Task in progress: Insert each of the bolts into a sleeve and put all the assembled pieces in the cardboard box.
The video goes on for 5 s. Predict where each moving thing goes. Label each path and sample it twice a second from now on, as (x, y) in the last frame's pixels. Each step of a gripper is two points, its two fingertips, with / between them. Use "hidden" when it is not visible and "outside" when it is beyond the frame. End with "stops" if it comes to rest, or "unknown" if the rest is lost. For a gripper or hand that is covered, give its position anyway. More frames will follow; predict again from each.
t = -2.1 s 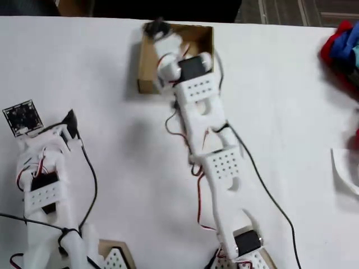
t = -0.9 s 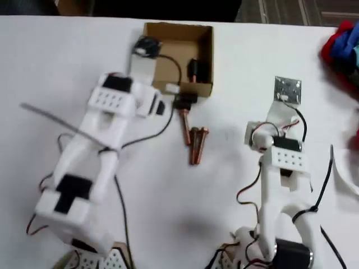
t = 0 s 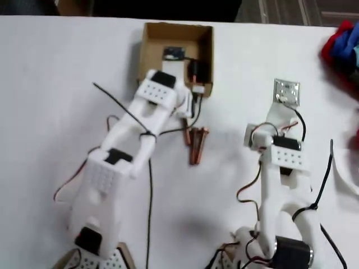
copper bolt: (185, 127) (183, 126) (180, 125) (179, 111) (183, 104) (177, 105) (168, 92) (180, 74) (182, 69) (187, 62) (203, 48)
black sleeve: hidden hidden hidden hidden hidden hidden (235, 116) (226, 110) (219, 101) (213, 95) (209, 101)
left gripper: (173, 123)/(189, 124) (174, 124)/(186, 125) (176, 124)/(183, 125) (176, 110)/(182, 111) (180, 102)/(187, 103) (174, 101)/(180, 101) (165, 87)/(172, 88) (177, 69)/(185, 71) (178, 65)/(187, 68) (182, 59)/(192, 62) (198, 42)/(208, 47)
right gripper: (259, 136)/(269, 137) (259, 136)/(269, 137) (259, 136)/(269, 137) (259, 136)/(269, 137) (259, 135)/(269, 136) (250, 128)/(259, 129) (230, 116)/(239, 116) (221, 108)/(230, 108) (214, 99)/(224, 97) (207, 93)/(219, 90) (204, 100)/(215, 97)

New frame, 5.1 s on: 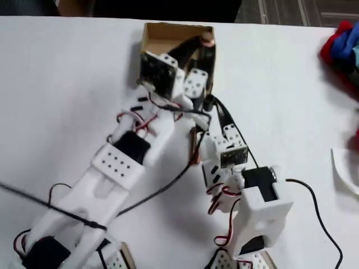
copper bolt: (206, 45) (205, 67) (207, 72) (208, 73) (209, 76) (211, 85) (213, 94) (215, 101) (213, 100) (211, 100) (211, 96)
left gripper: (201, 39)/(211, 44) (199, 61)/(209, 67) (201, 66)/(210, 72) (202, 68)/(211, 73) (203, 71)/(213, 76) (205, 79)/(220, 89) (206, 87)/(227, 102) (201, 92)/(226, 109) (170, 88)/(192, 99) (139, 84)/(158, 89) (117, 91)/(134, 92)

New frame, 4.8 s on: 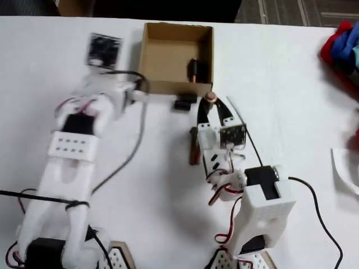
copper bolt: (210, 99) (213, 92) (212, 83) (196, 70) (181, 56) (181, 64) hidden hidden hidden hidden (185, 70)
black sleeve: (209, 104) (212, 96) (215, 90) hidden hidden hidden hidden hidden hidden hidden hidden
left gripper: (120, 81)/(138, 83) (113, 105)/(127, 106) (107, 123)/(119, 125) (106, 124)/(117, 125) (104, 124)/(115, 126) (104, 124)/(115, 126) (104, 124)/(115, 126) (104, 124)/(115, 126) (99, 121)/(110, 122) (91, 117)/(101, 115) (84, 113)/(94, 110)
right gripper: (204, 100)/(216, 99) (207, 95)/(218, 93) (207, 88)/(217, 86) (192, 74)/(202, 72) (177, 61)/(187, 59) (177, 68)/(187, 66) (177, 68)/(192, 64) (179, 68)/(194, 65) (179, 79)/(193, 73) (177, 95)/(189, 86) (177, 108)/(187, 97)

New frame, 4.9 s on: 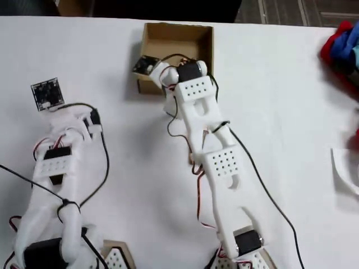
left gripper: (84, 113)/(94, 110) (84, 113)/(94, 110) (84, 113)/(94, 110) (84, 113)/(94, 110) (84, 113)/(94, 110) (84, 113)/(94, 110) (84, 113)/(94, 110) (84, 113)/(94, 110) (87, 115)/(97, 113) (103, 124)/(113, 124) (119, 133)/(130, 135)
right gripper: (176, 108)/(186, 96) (178, 109)/(188, 98) (179, 109)/(188, 98) (171, 122)/(179, 110) (175, 116)/(184, 104) (179, 111)/(187, 100) (179, 112)/(187, 101) (179, 111)/(185, 103) (184, 111)/(190, 103) (209, 109)/(217, 104) (234, 108)/(244, 104)

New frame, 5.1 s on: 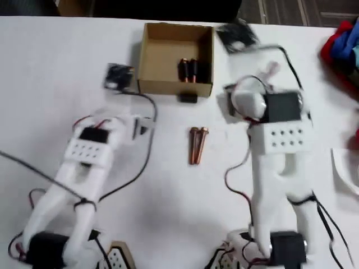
copper bolt: (193, 145) (193, 145) (193, 145) (193, 145) (183, 144) (183, 145) (181, 142) (182, 147) (181, 147) (180, 132) (183, 119)
left gripper: (122, 135)/(133, 137) (153, 140)/(165, 142) (173, 142)/(185, 145) (179, 140)/(195, 143) (179, 147)/(185, 150) (180, 143)/(186, 145) (178, 139)/(184, 141) (179, 145)/(185, 146) (178, 145)/(184, 147) (178, 131)/(184, 133) (180, 117)/(187, 119)
right gripper: (239, 108)/(249, 104) (256, 128)/(266, 129) (257, 126)/(266, 127) stops

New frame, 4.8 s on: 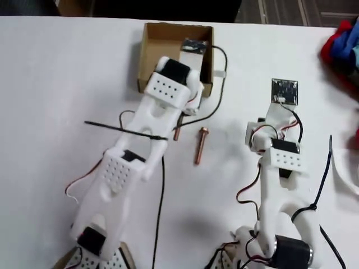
copper bolt: (181, 121) (185, 117) (177, 120) (181, 110) (180, 109) (180, 109) (180, 110) (181, 108) (188, 92) (193, 85) (195, 83)
black sleeve: (261, 124) (257, 122) (233, 113) (265, 101) (272, 105) (272, 105) (264, 108) (234, 118) (235, 113) (227, 110) (213, 111)
left gripper: (178, 120)/(184, 122) (181, 115)/(188, 116) (174, 116)/(181, 117) (177, 105)/(185, 107) (177, 105)/(184, 106) (177, 105)/(184, 106) (177, 105)/(184, 107) (177, 103)/(185, 105) (184, 86)/(192, 89) (189, 80)/(198, 84) (190, 78)/(200, 83)
right gripper: (257, 125)/(266, 126) (252, 123)/(261, 124) (228, 116)/(238, 115) (259, 103)/(270, 103) (266, 107)/(278, 106) (266, 107)/(278, 106) (259, 110)/(270, 109) (228, 120)/(239, 118) (229, 114)/(240, 112) (221, 110)/(233, 108) (207, 112)/(220, 109)

